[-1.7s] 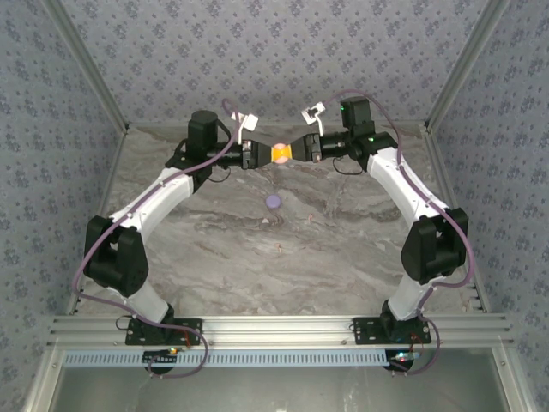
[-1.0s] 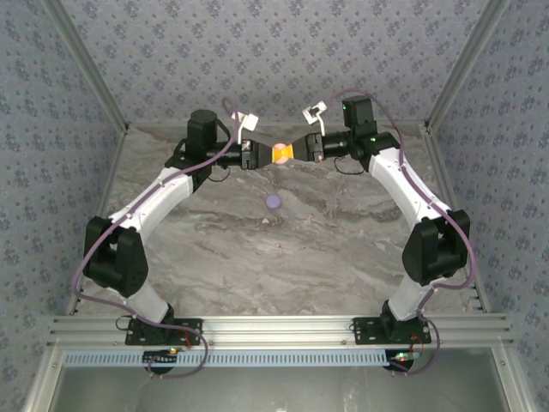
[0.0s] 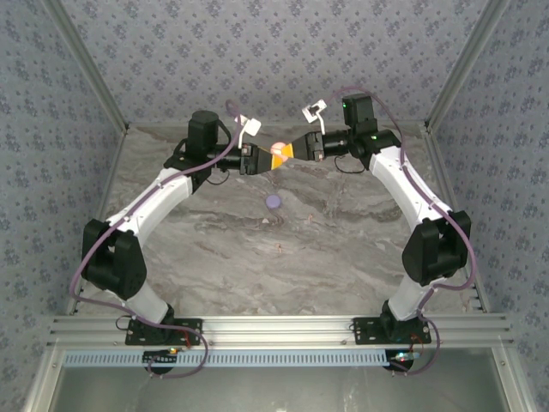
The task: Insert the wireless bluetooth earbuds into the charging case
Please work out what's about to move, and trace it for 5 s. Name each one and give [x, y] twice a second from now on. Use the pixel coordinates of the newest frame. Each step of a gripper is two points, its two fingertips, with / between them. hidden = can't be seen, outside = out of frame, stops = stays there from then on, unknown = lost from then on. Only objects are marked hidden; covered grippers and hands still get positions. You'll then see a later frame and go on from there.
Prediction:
pink charging case: [280, 154] [279, 156] [279, 157] [280, 157] [281, 160] [284, 164] [286, 170] [280, 176] [277, 177] stops
robot's left gripper: [280, 161]/[282, 162] [280, 161]/[282, 162] [281, 161]/[282, 162] [282, 160]/[283, 162] [283, 163]/[285, 167] [286, 170]/[287, 175] [286, 175]/[287, 179] [281, 182]/[282, 186] [277, 183]/[278, 186] stops
robot's right gripper: [284, 152]/[285, 152] [282, 155]/[283, 155] [282, 156]/[284, 155] [284, 158]/[291, 155] [285, 165]/[292, 161] [288, 159]/[297, 156] [295, 158]/[305, 154] [318, 181]/[331, 181] [318, 208]/[328, 210] [313, 218]/[322, 220] [307, 212]/[315, 213]

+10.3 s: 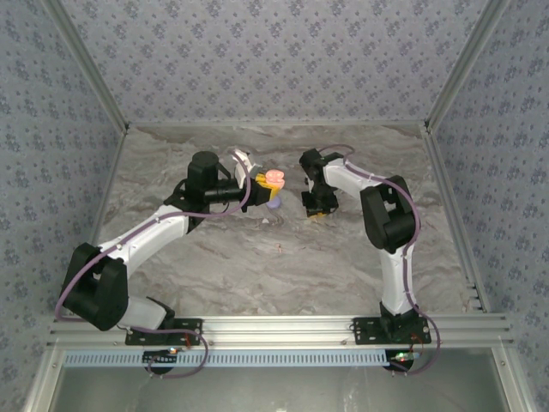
pink charging case: [274, 179] [275, 179] [275, 179] [273, 179] [271, 179] [271, 179] [277, 178] [282, 177] [286, 175] stops
pink earbud: [315, 219] [317, 218] [319, 214] [318, 205] [315, 197] [313, 186] [304, 179] [296, 173] [292, 171] stops
robot's left gripper: [275, 185]/[277, 188] [276, 185]/[278, 189] [275, 183]/[278, 186] [273, 184]/[276, 187] [272, 184]/[275, 187] [272, 184]/[275, 187] [276, 187]/[279, 190] [284, 181]/[286, 184] [289, 180]/[291, 183] stops
robot's right gripper: [314, 216]/[318, 215] [316, 214]/[320, 215] [318, 211]/[322, 212] [317, 201]/[320, 202] [314, 192]/[318, 193] [313, 180]/[316, 181] [308, 171]/[311, 172] [294, 165]/[297, 165] stops

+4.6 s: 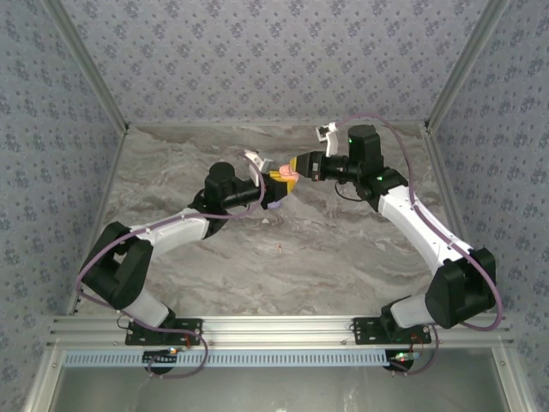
pink charging case: [289, 174] [289, 174] [289, 174] [288, 173] [288, 174] [284, 175] [268, 177] [252, 180] [241, 182] stops
pink earbud: [291, 171] [291, 171] [290, 172] [290, 173] [290, 173] [287, 174] [271, 176] [255, 179] [244, 182] stops
robot's left gripper: [290, 178]/[293, 181] [291, 176]/[293, 179] [291, 177]/[293, 180] [291, 177]/[293, 180] [291, 180]/[293, 183] [288, 180]/[291, 183] [270, 177]/[273, 179] [249, 182]/[253, 184] [242, 188]/[245, 190] stops
robot's right gripper: [291, 163]/[294, 163] [291, 163]/[293, 163] [291, 165]/[294, 165] [292, 166]/[294, 166] [291, 172]/[297, 171] [297, 170]/[308, 169] [310, 185]/[323, 185] [292, 224]/[304, 223] [278, 243]/[286, 241] [277, 248]/[284, 246] [278, 245]/[283, 244]

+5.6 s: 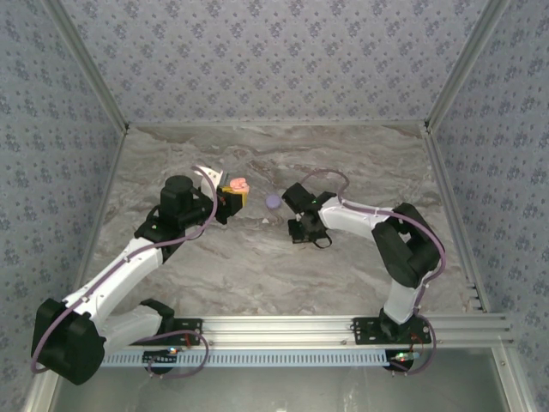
pink charging case: [239, 187] [239, 187] [239, 187] [239, 187] [239, 187] [239, 187] [239, 187] [243, 188] [254, 196] [261, 201] [268, 202]
pink earbud: [243, 186] [243, 186] [243, 186] [243, 186] [243, 186] [243, 186] [243, 186] [247, 188] [257, 196] [265, 200] [271, 202]
robot's left gripper: [240, 192]/[244, 194] [240, 192]/[244, 194] [240, 192]/[244, 194] [240, 192]/[244, 194] [240, 192]/[244, 194] [240, 192]/[244, 194] [240, 192]/[244, 194] [243, 192]/[246, 194] [255, 201]/[259, 203] [262, 206]/[265, 208] [269, 206]/[272, 209]
robot's right gripper: [299, 238]/[303, 238] [301, 241]/[311, 240] [299, 239]/[310, 238] [301, 239]/[310, 238] [299, 238]/[308, 237] [300, 240]/[309, 239] [302, 240]/[309, 239] [303, 238]/[309, 238] [304, 226]/[310, 226] [302, 205]/[307, 206] [293, 194]/[298, 195]

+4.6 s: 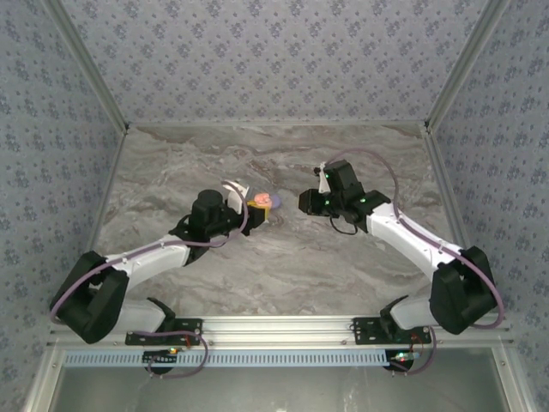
pink charging case: [262, 202] [269, 203] [274, 205] [276, 203] [276, 202] [276, 201] [275, 201] [274, 201] [275, 200] [276, 199] [280, 199]
pink earbud: [266, 201] [273, 202] [278, 204] hidden hidden hidden hidden hidden hidden hidden [287, 199]
robot's left gripper: [264, 206]/[267, 209] [271, 207]/[274, 210] [275, 210]/[278, 213] [278, 206]/[281, 209] [279, 205]/[282, 208] stops
robot's right gripper: [300, 202]/[306, 203] [289, 192]/[294, 192] [282, 189]/[287, 188] [274, 190]/[279, 189] [272, 190]/[276, 189] [271, 191]/[276, 190] [271, 192]/[276, 191] [272, 195]/[277, 193] [269, 196]/[276, 194] [269, 193]/[277, 190] [294, 180]/[300, 179]

